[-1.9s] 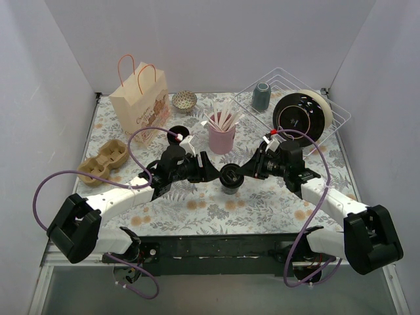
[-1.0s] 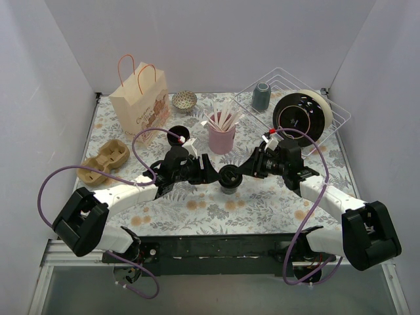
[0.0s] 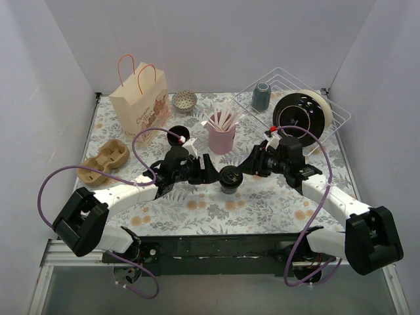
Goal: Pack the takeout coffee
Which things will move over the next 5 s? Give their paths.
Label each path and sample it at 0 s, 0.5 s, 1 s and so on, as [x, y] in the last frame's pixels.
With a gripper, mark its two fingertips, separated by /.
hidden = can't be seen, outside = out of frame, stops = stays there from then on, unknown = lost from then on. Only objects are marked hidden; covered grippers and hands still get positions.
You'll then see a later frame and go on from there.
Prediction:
robot's left gripper: [209, 177]/[222, 177] [215, 175]/[227, 175] [217, 175]/[229, 176] [211, 164]/[224, 165] [227, 164]/[230, 165] [232, 173]/[233, 174] [233, 175]/[234, 175] [227, 164]/[238, 167] [213, 175]/[228, 177] [219, 176]/[232, 176] [221, 177]/[233, 176]

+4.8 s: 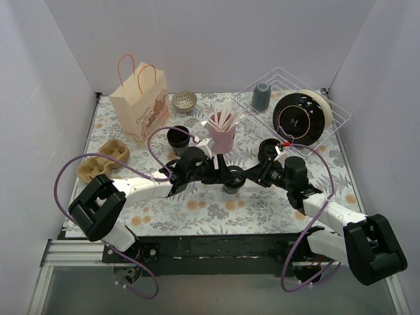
black lidded coffee cup: [234, 179] [235, 178] [237, 176] [239, 175] [240, 174] stops
robot's left gripper: [221, 177]/[234, 177] [223, 176]/[233, 175] [226, 169]/[234, 169] [229, 168]/[236, 169] [231, 168]/[238, 169] [232, 168]/[239, 169] stops
robot's right gripper: [242, 172]/[245, 174] [242, 173]/[245, 174] [241, 171]/[247, 174] [248, 162]/[255, 164] [251, 163]/[257, 164] [251, 166]/[254, 166] [251, 166]/[254, 167] [253, 162]/[259, 163] [254, 165]/[258, 166] [254, 166]/[255, 166] [255, 168]/[255, 168]

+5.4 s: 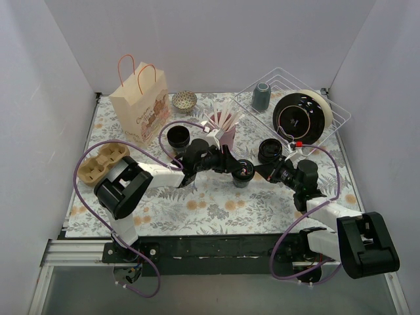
black lidded coffee cup: [242, 173] [242, 173] [242, 173] [241, 174] [240, 175] [240, 176] [240, 176] [239, 175] [237, 174] [235, 174] [233, 173]
robot's left gripper: [234, 168]/[240, 169] [234, 168]/[240, 169] [233, 165]/[242, 167] [228, 166]/[241, 167] [226, 168]/[240, 169] [225, 169]/[241, 170] [225, 168]/[241, 169] [224, 168]/[240, 169] [221, 166]/[237, 167] [218, 171]/[234, 168] [218, 170]/[233, 167]
robot's right gripper: [255, 168]/[255, 168] [255, 167]/[255, 168] [255, 169]/[258, 170] [253, 172]/[256, 173] [253, 174]/[255, 175] [253, 174]/[255, 175] [253, 173]/[255, 175] [253, 174]/[256, 176] [247, 171]/[255, 175] [242, 170]/[251, 173] [237, 166]/[245, 168]

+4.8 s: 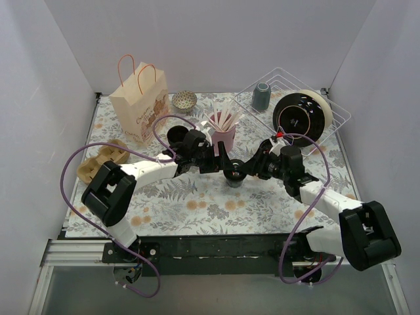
black lidded coffee cup: [235, 173] [230, 172] [228, 173] [227, 173] [226, 173] [226, 172] [226, 172] [226, 171] [225, 172] [221, 176] [219, 177]
robot's left gripper: [218, 170]/[233, 167] [216, 171]/[231, 167] [208, 163]/[224, 160] [206, 173]/[217, 171] [211, 173]/[217, 172] [214, 172]/[217, 172] [215, 172]/[217, 172] [215, 173]/[217, 172] [203, 171]/[210, 168] stops
robot's right gripper: [239, 167]/[247, 169] [233, 166]/[239, 166] [231, 165]/[236, 165] [230, 165]/[234, 164] [229, 166]/[233, 164] [229, 166]/[233, 164] [229, 165]/[233, 164] [229, 165]/[232, 163] [226, 166]/[229, 163] [222, 169]/[224, 166] [221, 171]/[223, 168]

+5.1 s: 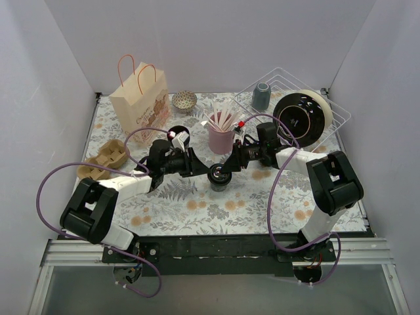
black lidded coffee cup: [219, 177] [219, 178] [219, 178] [219, 178] [220, 177] [220, 177] [218, 183] [217, 186] stops
robot's left gripper: [205, 171]/[210, 170] [202, 174]/[207, 173] [203, 174]/[208, 173] [206, 174]/[209, 173] [207, 173]/[210, 172] [201, 174]/[208, 171] [199, 175]/[206, 173] [201, 179]/[206, 179] [204, 179]/[207, 178] stops
robot's right gripper: [221, 171]/[223, 168] [220, 172]/[222, 169] [220, 172]/[222, 169] [221, 172]/[223, 169] [222, 172]/[224, 169] [221, 171]/[223, 168] [218, 176]/[219, 173] [218, 179]/[218, 176] stops

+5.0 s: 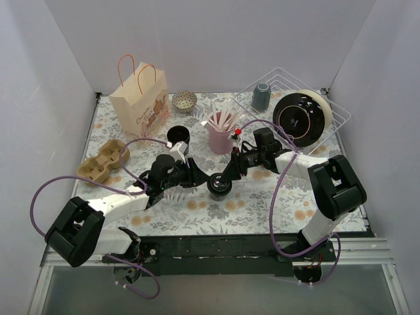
black lidded coffee cup: [219, 186] [219, 186] [221, 186] [221, 189] [220, 189] [220, 187] [220, 185] [220, 185] [221, 183] [222, 179] [222, 176]
robot's left gripper: [204, 179]/[210, 178] [206, 179]/[210, 179] [208, 181]/[212, 181] [199, 184]/[210, 183] [203, 194]/[212, 193] [207, 193]/[214, 192] [206, 193]/[213, 191] [208, 190]/[215, 188] [212, 187]/[216, 186] [213, 184]/[217, 183] [213, 182]/[216, 181]
robot's right gripper: [220, 180]/[221, 176] [220, 179]/[221, 176] [221, 179]/[223, 176] [221, 182]/[223, 179] [222, 181]/[225, 178] [223, 177]/[226, 175] [223, 177]/[227, 174] [223, 177]/[227, 174] [223, 175]/[227, 173] [224, 172]/[227, 170] [224, 170]/[227, 167]

